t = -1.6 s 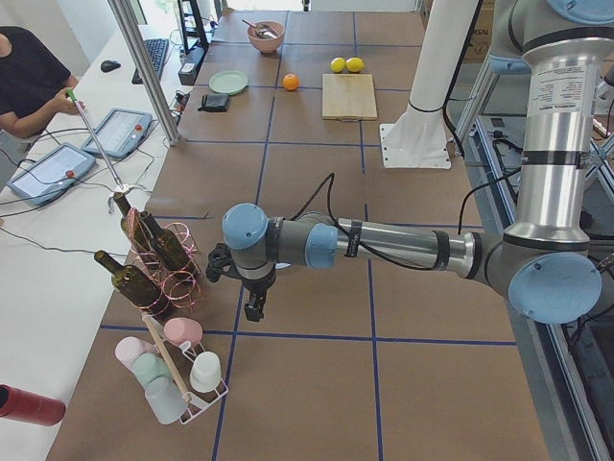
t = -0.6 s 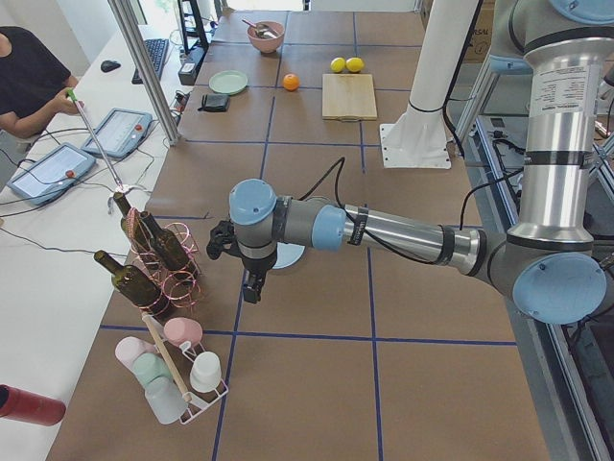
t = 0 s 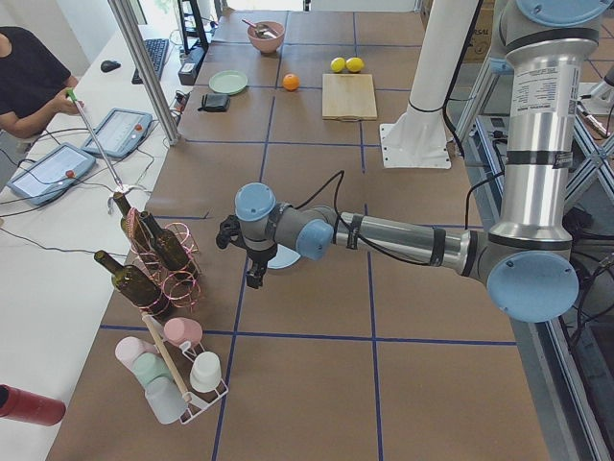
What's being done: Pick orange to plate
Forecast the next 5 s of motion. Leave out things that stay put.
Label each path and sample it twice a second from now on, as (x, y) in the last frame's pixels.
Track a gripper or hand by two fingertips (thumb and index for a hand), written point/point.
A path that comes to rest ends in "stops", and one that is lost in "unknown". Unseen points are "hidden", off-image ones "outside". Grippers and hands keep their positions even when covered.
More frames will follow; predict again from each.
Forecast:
light blue plate: (277, 250) (277, 250) (277, 250) (278, 248) (280, 237) (279, 181) (288, 164) (297, 148) (303, 137) stops
robot's left gripper: (260, 284)/(272, 257) (272, 276)/(278, 252) (276, 277)/(281, 256) (279, 275)/(282, 263) (280, 261)/(280, 259) (274, 204)/(274, 204) (299, 158)/(299, 157) (305, 151)/(305, 150) (304, 152)/(304, 150) (304, 153)/(304, 136) (302, 155)/(302, 134)
robot's right gripper: (307, 13)/(305, 5) (308, 14)/(306, 7) (308, 15)/(306, 8) (308, 15)/(307, 8) (309, 15)/(307, 9) (309, 16)/(307, 10) (309, 18)/(307, 13) (309, 19)/(307, 14) (308, 28)/(306, 23) (303, 52)/(303, 46) (291, 74)/(291, 66)

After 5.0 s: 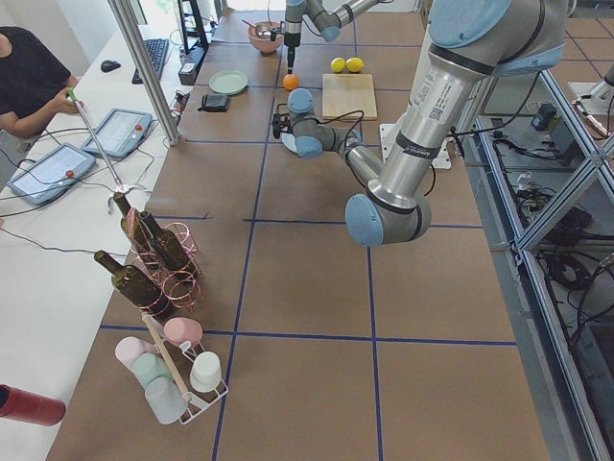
robot's left gripper: (302, 155)/(302, 134) (303, 157)/(303, 136) (303, 157)/(303, 137) (302, 155)/(302, 134) (295, 156)/(297, 133) (284, 185)/(292, 162) (282, 190)/(290, 167) (282, 189)/(290, 166) (282, 189)/(290, 165) (282, 190)/(290, 167) (275, 220)/(288, 198)
robot's right gripper: (290, 75)/(291, 67) (290, 82)/(290, 74) (294, 87)/(293, 78) (293, 88)/(293, 80) (289, 93)/(290, 88) (301, 121)/(303, 115) (308, 135)/(310, 128) (305, 139)/(307, 131) (304, 140)/(306, 131) (305, 129)/(308, 120) (301, 85)/(304, 77)

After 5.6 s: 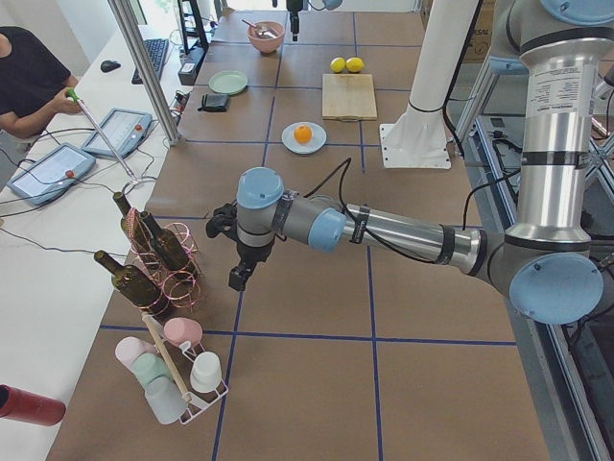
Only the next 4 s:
human hand: (72, 91)/(81, 104) (71, 90)/(81, 103) (70, 90)/(81, 103) (68, 88)/(80, 102) (63, 86)/(77, 101) (59, 85)/(74, 100) (59, 85)/(74, 100) stops
robot's left gripper: (242, 287)/(262, 261) (240, 300)/(258, 270) (247, 304)/(263, 272) (265, 318)/(278, 285) (260, 312)/(275, 280) (262, 314)/(276, 282) stops
robot's right gripper: (295, 43)/(293, 35) (303, 15)/(299, 8) (306, 7)/(302, 1) (305, 5)/outside (305, 6)/outside stops

